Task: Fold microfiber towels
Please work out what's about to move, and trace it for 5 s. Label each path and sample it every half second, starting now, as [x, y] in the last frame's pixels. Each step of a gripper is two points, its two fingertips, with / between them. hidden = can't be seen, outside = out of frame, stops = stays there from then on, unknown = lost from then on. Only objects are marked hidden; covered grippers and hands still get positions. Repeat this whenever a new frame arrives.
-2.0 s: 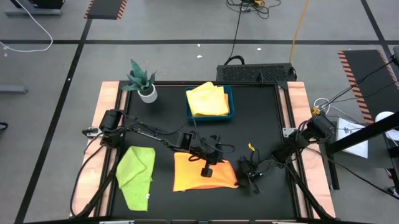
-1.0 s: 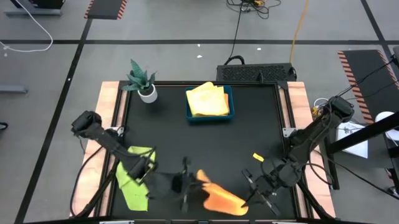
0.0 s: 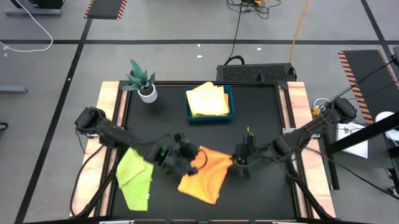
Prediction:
orange microfiber towel: [205, 173] [203, 170] [201, 167] [201, 167] [203, 168] [203, 170] [203, 173] [202, 174] [200, 172] [198, 169] [202, 165]
left gripper: [201, 150]/[201, 151] [204, 147]/[203, 148] [206, 144]/[206, 146] [207, 144]/[206, 146] [208, 144]/[207, 147] [207, 150]/[205, 154] [206, 160]/[202, 165] [205, 162]/[201, 167] [199, 155]/[196, 159] [194, 148]/[192, 152] [190, 144]/[190, 146]
right gripper: [231, 157]/[231, 159] [229, 155]/[231, 158] [228, 152]/[230, 157] [216, 162]/[217, 167] [218, 162]/[219, 168] [227, 152]/[228, 161] [232, 140]/[232, 153] [224, 138]/[223, 153] [226, 143]/[225, 150] [228, 146]/[228, 148] [230, 147]/[229, 149]

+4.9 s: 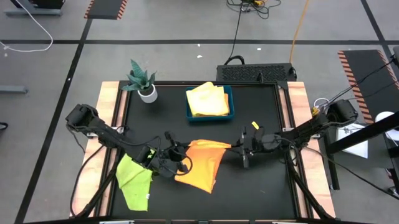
orange microfiber towel: [201, 164] [203, 166] [199, 170] [197, 172] [194, 176] stops
left gripper: [190, 144]/[190, 146] [191, 144]/[191, 146] [190, 149]/[190, 151] [186, 164]/[185, 167] [183, 176]/[180, 179] [181, 180]/[179, 186] [185, 173]/[184, 180] [186, 164]/[186, 169] [181, 162]/[180, 164] [178, 164]/[177, 166] [181, 167]/[180, 168]
right gripper: [229, 146]/[229, 149] [231, 149]/[229, 152] [222, 163]/[222, 166] [217, 176]/[216, 179] [215, 182]/[217, 189] [210, 176]/[215, 185] [207, 164]/[207, 173] [208, 158]/[207, 167] stops

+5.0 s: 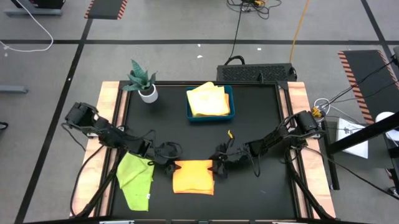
orange microfiber towel: [193, 177] [194, 176] [198, 164] [204, 137] [208, 115] [208, 110] [209, 104] [209, 101] stops
left gripper: [181, 167]/[180, 168] [183, 164]/[183, 165] [189, 154]/[188, 155] [196, 130]/[196, 131] [195, 103]/[195, 105] [197, 98]/[195, 103] [199, 93]/[196, 100] [194, 96]/[189, 105] [177, 113]/[173, 121] [163, 136]/[157, 142] [157, 147]/[148, 150]
right gripper: [208, 158]/[208, 169] [210, 160]/[208, 166] [212, 155]/[212, 157] [218, 134]/[218, 136] [224, 108]/[224, 110] [225, 102]/[226, 107] [225, 95]/[228, 103] [226, 97]/[229, 108] [226, 113]/[227, 123] [226, 129]/[227, 138] [226, 131]/[228, 139]

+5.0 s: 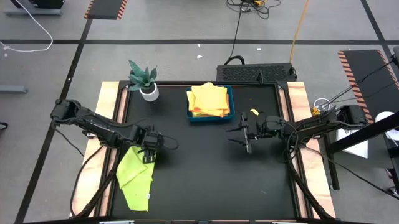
lime green microfiber towel: [136, 176] [136, 176] [163, 163] [186, 151] [187, 155] [187, 159] [189, 161] [191, 163] [193, 162] stops
left gripper: [157, 147]/[148, 150] [154, 151]/[152, 152] [179, 138]/[178, 140] [196, 137]/[196, 138] [200, 144]/[200, 146] [202, 153]/[202, 155] [207, 148]/[207, 150] [211, 143]/[211, 146] [207, 142]/[206, 148] [196, 147]/[196, 154] [191, 152]/[193, 159]
right gripper: [226, 131]/[228, 139] [225, 131]/[226, 140] [219, 138]/[220, 146] [210, 138]/[211, 147] [208, 136]/[210, 146] [208, 139]/[211, 149] [209, 139]/[211, 148] [210, 141]/[212, 149] [215, 152]/[215, 155] [218, 154]/[218, 157] [218, 154]/[218, 157]

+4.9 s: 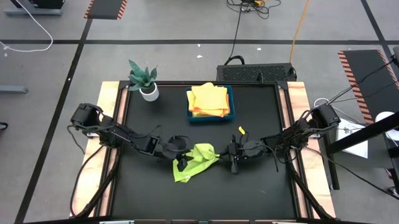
left gripper: [191, 151]/[193, 158] [190, 156]/[193, 162] [192, 156]/[196, 162] [195, 156]/[198, 162] [196, 156]/[199, 161] [198, 157]/[199, 159] [197, 157]/[199, 159] [195, 154]/[199, 159] [196, 156]/[200, 162] [199, 159]/[200, 166] [198, 158]/[198, 168]

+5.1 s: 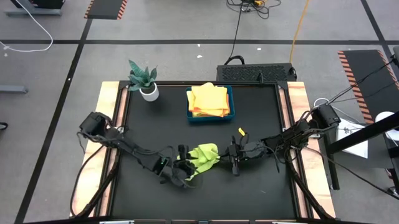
lime green microfiber towel: [198, 161] [198, 160] [198, 160] [208, 182] [215, 201] [210, 194] [207, 180] [209, 171] [213, 163] stops
left gripper: [198, 158]/[198, 168] [199, 159]/[199, 167] [199, 158]/[198, 162] [186, 182]/[186, 184] [174, 207]/[174, 209] [174, 184]/[174, 186] [180, 156]/[180, 158] [184, 147]/[185, 149] [185, 148]/[189, 154] [194, 142]/[195, 151] [195, 129]/[196, 137]
right gripper: [219, 156]/[219, 158] [219, 156]/[219, 158] [219, 156]/[219, 158] [234, 173]/[234, 174] [244, 183]/[245, 184] [236, 172]/[237, 174] [229, 157]/[229, 159] [229, 147]/[230, 149] [232, 141]/[233, 145] stops

